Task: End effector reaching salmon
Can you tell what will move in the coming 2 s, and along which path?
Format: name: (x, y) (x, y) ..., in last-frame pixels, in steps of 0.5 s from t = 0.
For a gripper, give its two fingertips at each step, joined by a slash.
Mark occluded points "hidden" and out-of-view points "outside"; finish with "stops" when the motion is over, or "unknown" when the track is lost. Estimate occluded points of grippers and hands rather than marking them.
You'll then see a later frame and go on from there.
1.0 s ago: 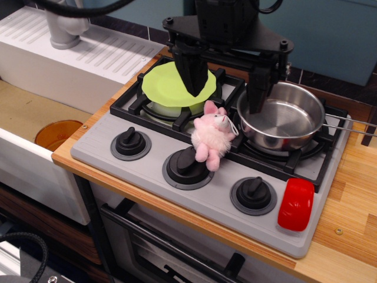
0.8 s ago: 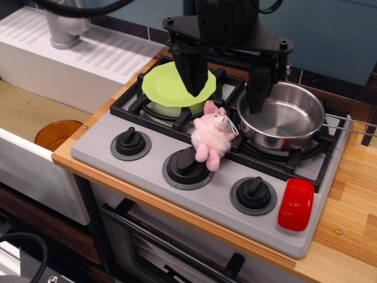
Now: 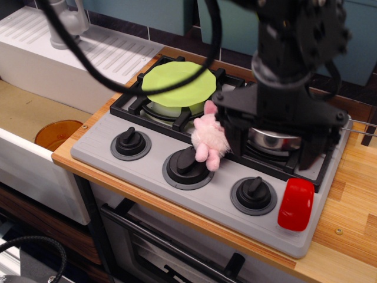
black robot gripper: (239, 156)/(303, 170) (275, 197)/(338, 214) (269, 199)/(326, 218) (275, 212)/(331, 229) (275, 212)/(331, 228)

